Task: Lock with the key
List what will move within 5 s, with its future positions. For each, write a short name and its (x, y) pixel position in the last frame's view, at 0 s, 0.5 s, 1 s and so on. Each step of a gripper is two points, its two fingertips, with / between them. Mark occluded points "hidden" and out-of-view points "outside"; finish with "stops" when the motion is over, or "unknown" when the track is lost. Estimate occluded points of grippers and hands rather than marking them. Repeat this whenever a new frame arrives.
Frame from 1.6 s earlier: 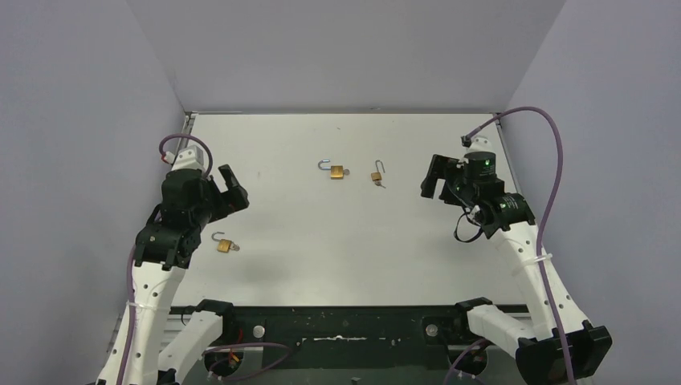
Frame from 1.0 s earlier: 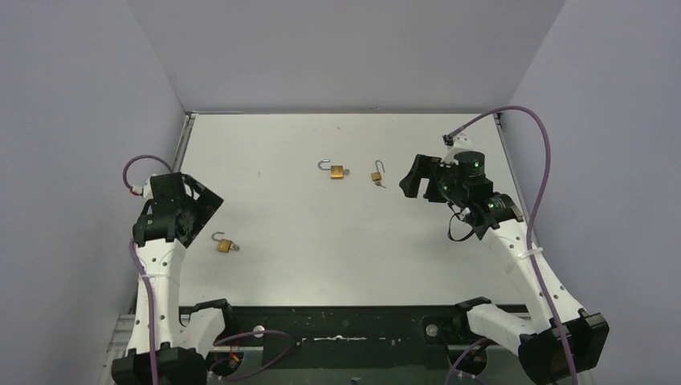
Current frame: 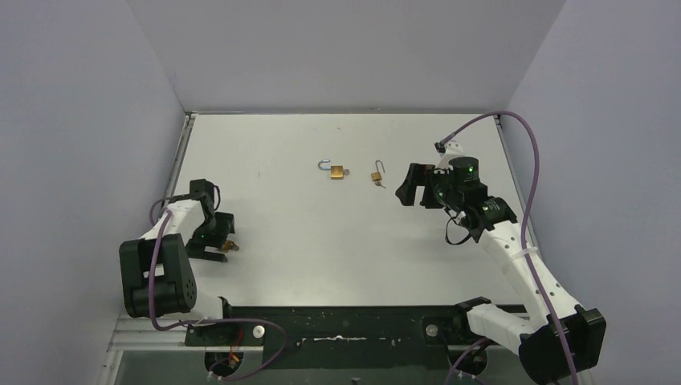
medium brass padlock: (222, 242) (228, 240) (235, 238) (274, 210) (316, 198) (330, 192) (334, 188) (342, 183) stops
small silver keys: (235, 248) (238, 245) (242, 242) (274, 221) (308, 217) (320, 213) (326, 206) (334, 198) stops
robot's left gripper: (225, 259)/(232, 235) (224, 257)/(230, 237) (229, 248)/(230, 244) (263, 207)/(269, 203) (309, 204)/(315, 207) (324, 200)/(328, 204) (325, 198)/(329, 201) (329, 185)/(341, 201) (329, 176)/(346, 194) (336, 187)/(348, 200) (339, 191)/(346, 199)
robot's right gripper: (398, 192)/(426, 193) (398, 195)/(426, 195) (398, 196)/(426, 196) (395, 197)/(422, 196) (348, 196)/(367, 193) (329, 184)/(336, 181) (329, 180)/(329, 180) (343, 160)/(343, 160) (343, 166)/(343, 166) stops

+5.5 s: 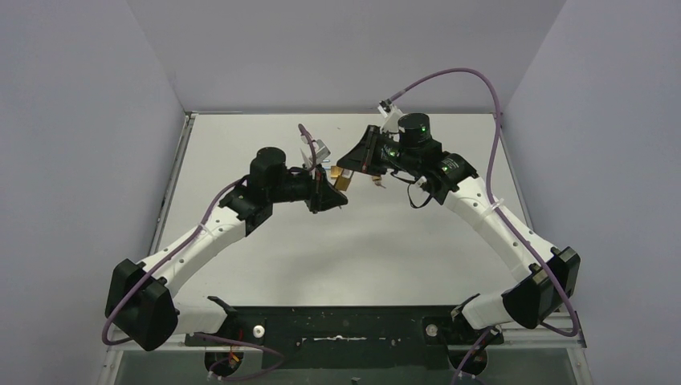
medium brass padlock: (345, 179) (347, 173) (345, 173) (340, 173) (336, 172) (332, 170) (328, 168) (319, 168) (315, 166) (324, 168) (325, 170)
small silver keys: (339, 200) (345, 198) (342, 197) (335, 196) (329, 193) (326, 190) (322, 187) (314, 185) (311, 184) (321, 190) (325, 193)
robot's left gripper: (347, 199)/(347, 199) (357, 198)/(357, 198) (349, 193)/(349, 193) (344, 192)/(344, 192) (339, 193)/(339, 193) (339, 187)/(339, 187) (335, 185)/(335, 185) (324, 183)/(324, 183) (322, 180)/(322, 180) (330, 183)/(330, 183) (334, 190)/(334, 190)
robot's right gripper: (338, 165)/(339, 165) (331, 157)/(331, 157) (331, 158)/(331, 157) (330, 162)/(330, 162) (322, 162)/(323, 162) (320, 158)/(320, 157) (314, 157)/(315, 156) (304, 160)/(304, 159) (299, 156)/(300, 155) (309, 151)/(309, 150) (307, 156)/(307, 156)

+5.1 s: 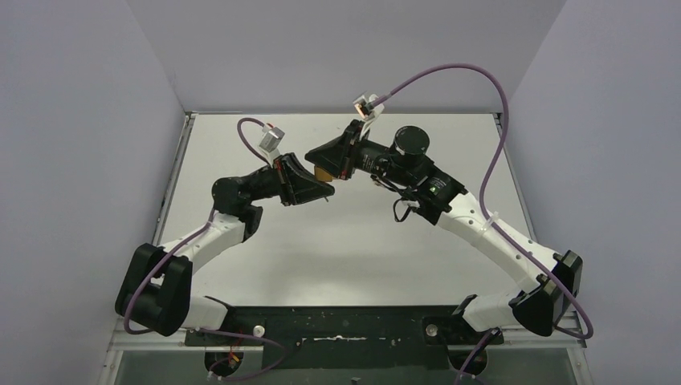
medium brass padlock: (325, 170) (330, 156) (331, 158) (318, 202) hidden hidden hidden hidden (287, 216) stops
small silver keys: (326, 194) (316, 192) (302, 191) (281, 194) hidden (270, 232) hidden hidden (275, 225) stops
robot's left gripper: (333, 189)/(333, 189) (333, 193)/(333, 193) (309, 187)/(309, 187) (278, 221)/(278, 221) (271, 244)/(271, 244) (272, 230)/(272, 230) (270, 228)/(276, 224) (259, 233)/(271, 225) (243, 223)/(260, 210) stops
robot's right gripper: (307, 155)/(307, 155) (314, 129)/(315, 129) (322, 142)/(323, 142) (305, 194)/(306, 194) (283, 213)/(284, 213) (277, 206)/(278, 206) (281, 202)/(284, 200) (274, 189)/(299, 177) (302, 117)/(332, 112) (339, 179)/(362, 170) (331, 178)/(353, 168)

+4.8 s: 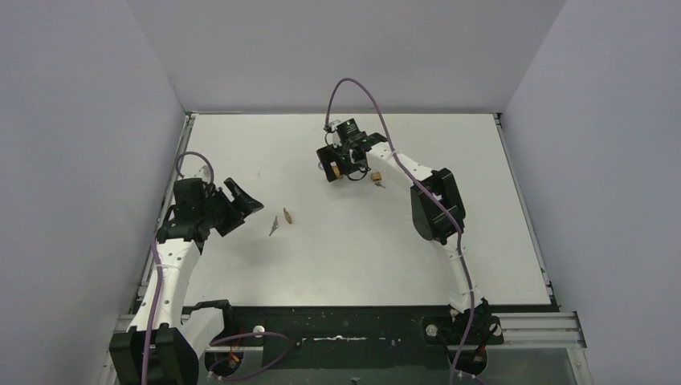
large brass padlock: (334, 170) hidden hidden (347, 203) (333, 193) (324, 200) (319, 211) (318, 213) (319, 213) (319, 213) (324, 206)
robot's left gripper: (244, 218)/(261, 206) (243, 221)/(259, 209) (243, 223)/(259, 210) (249, 218)/(263, 207) (273, 187)/(286, 194) (290, 186)/(303, 213) (298, 187)/(308, 214) (308, 197)/(311, 209) (308, 199)/(312, 218) (311, 203)/(313, 213) (315, 208)/(315, 208)
robot's right gripper: (330, 179)/(353, 169) (332, 175)/(348, 168) (333, 174)/(344, 169) (344, 201)/(356, 195) (336, 200)/(346, 193) (329, 218)/(337, 210) (327, 223)/(334, 216) (328, 224)/(335, 217) (328, 222)/(335, 214) (329, 223)/(336, 215) (331, 219)/(339, 210)

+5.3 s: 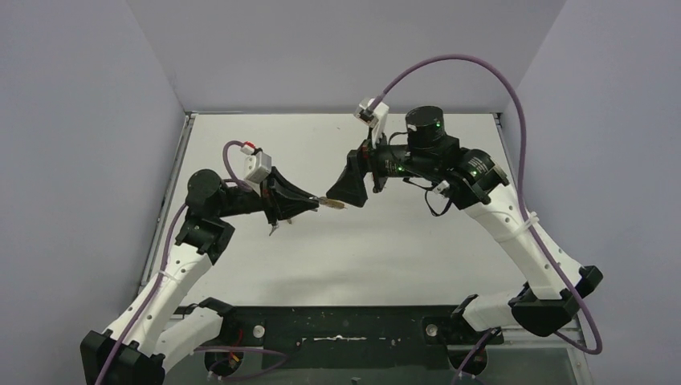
large brass padlock: (327, 202) (325, 181) (322, 172) (323, 165) (335, 155) (348, 150) (347, 164) (345, 178) stops
robot's left gripper: (319, 201)/(319, 201) (314, 176)/(314, 176) (309, 166)/(309, 166) (308, 164)/(308, 164) (305, 159)/(305, 159) (310, 147)/(310, 177) (321, 168)/(312, 187) (318, 179)/(305, 204) (323, 178)/(314, 193) (328, 188)/(322, 196) (328, 190)/(328, 190)
robot's right gripper: (328, 193)/(344, 170) (326, 182)/(334, 151) (326, 177)/(325, 147) (319, 173)/(319, 152) (320, 162)/(320, 159) (351, 148)/(350, 146) (348, 174)/(345, 171) stops

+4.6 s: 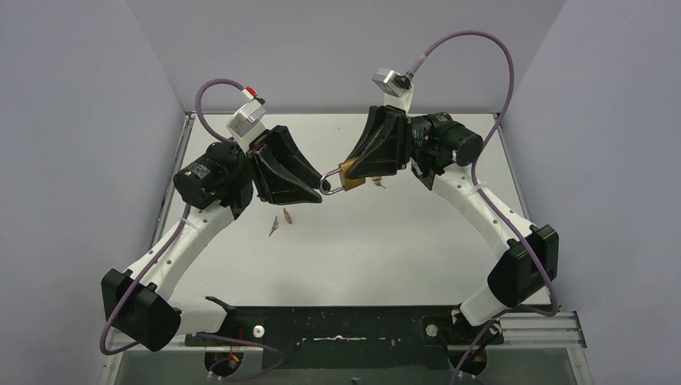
large brass padlock: (345, 178) (346, 177) (347, 177) (348, 177) (349, 178) (348, 171) (347, 164) (340, 154) (336, 147) (334, 148) (332, 150)
robot's left gripper: (328, 188)/(323, 196) (328, 190)/(328, 190) (332, 191)/(332, 191) (337, 191)/(337, 191) (340, 190)/(340, 190) (341, 187)/(341, 188) (343, 178)/(342, 178) (336, 164)/(336, 165) (326, 156)/(326, 156) (322, 157)/(322, 157) (320, 160)/(320, 160)
robot's right gripper: (346, 174)/(343, 171) (346, 174)/(343, 172) (347, 175)/(344, 172) (345, 178)/(342, 176) (345, 178)/(342, 175) (342, 175)/(339, 173) (337, 163)/(334, 161) (328, 144)/(326, 142) (324, 139)/(323, 136) (322, 139)/(320, 137) (321, 144)/(319, 142)

